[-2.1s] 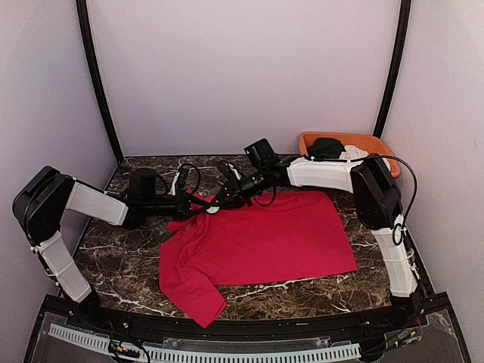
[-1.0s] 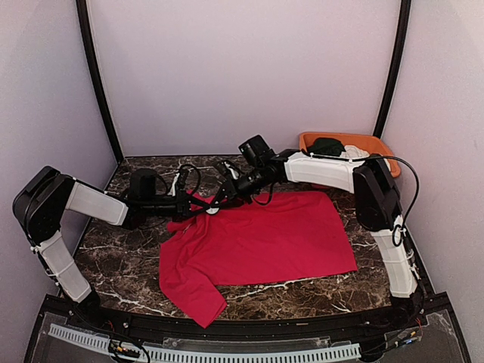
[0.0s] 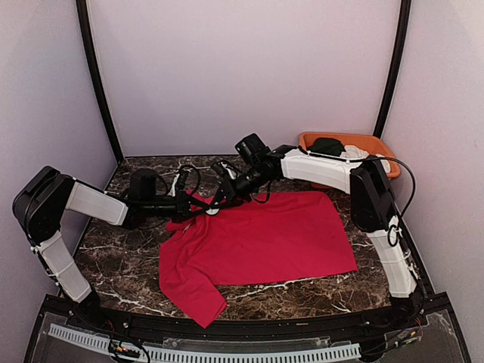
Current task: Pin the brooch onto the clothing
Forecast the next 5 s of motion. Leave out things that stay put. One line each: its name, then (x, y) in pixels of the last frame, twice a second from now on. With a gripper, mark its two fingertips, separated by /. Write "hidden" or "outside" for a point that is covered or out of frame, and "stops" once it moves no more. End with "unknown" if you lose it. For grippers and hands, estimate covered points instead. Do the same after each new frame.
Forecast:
robot's right gripper: (213, 206)/(216, 207) (212, 206)/(216, 208) (211, 206)/(216, 209) (210, 209)/(216, 211) (210, 210)/(216, 212) (210, 212)/(215, 213) (208, 212)/(214, 214) (207, 214)/(213, 216) (207, 217)/(213, 220) (210, 213)/(217, 217) (210, 208)/(216, 213)

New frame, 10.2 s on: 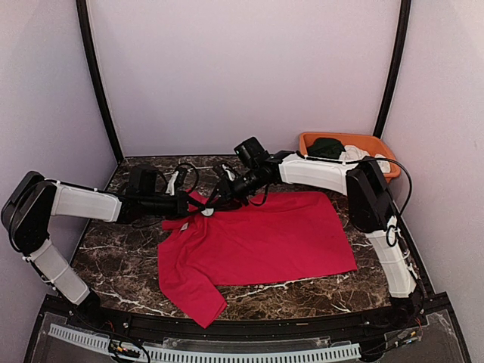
robot's right gripper: (206, 206)/(213, 209) (206, 207)/(212, 210) (204, 210)/(211, 213) (201, 218)/(209, 221) (206, 210)/(213, 216) (204, 204)/(210, 211) (208, 203)/(212, 208) (208, 202)/(212, 207) (207, 201)/(212, 206) (205, 207)/(211, 211) (206, 207)/(211, 210)

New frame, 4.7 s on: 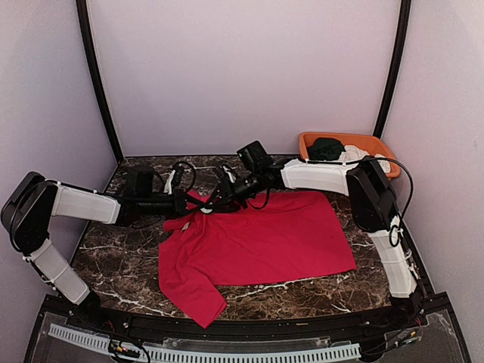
round white brooch: (206, 209) (206, 207) (206, 204) (208, 198) (210, 194) (210, 195) (209, 197) (211, 199) stops
robot's left gripper: (203, 205)/(203, 205) (203, 204)/(203, 203) (203, 200)/(203, 200) (204, 196)/(204, 195) (205, 191)/(205, 191) (206, 195)/(206, 195) (206, 194)/(206, 194) (208, 195)/(208, 195) stops
robot's right gripper: (206, 207)/(211, 211) (205, 206)/(210, 209) (206, 203)/(208, 206) (205, 201)/(206, 205) (203, 199)/(204, 204) (211, 192)/(213, 201) (213, 199)/(219, 205) (213, 194)/(218, 198) (215, 198)/(221, 201) stops

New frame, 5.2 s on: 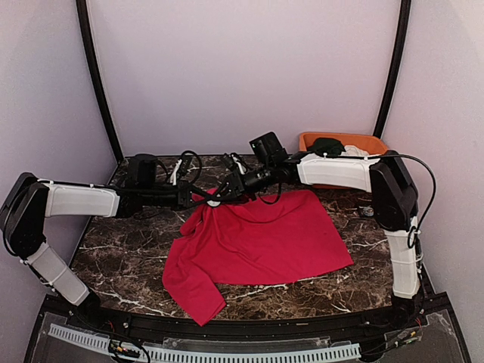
robot's right gripper: (213, 199)/(217, 201) (214, 199)/(218, 201) (214, 200)/(218, 202) (213, 198)/(216, 200) (212, 198)/(215, 199) (210, 195)/(213, 197) (209, 193)/(212, 196) (208, 192)/(210, 196) (215, 192)/(215, 198) stops

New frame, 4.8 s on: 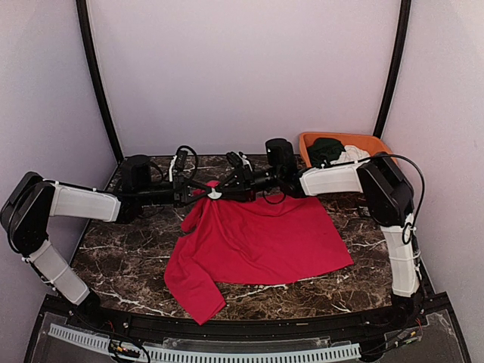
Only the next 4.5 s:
robot's right gripper: (217, 190)/(219, 195) (215, 189)/(217, 194) (211, 192)/(214, 196) (211, 195)/(214, 197) (211, 196)/(213, 197) (212, 199)/(215, 200) (211, 197)/(214, 198) (210, 191)/(211, 193) stops

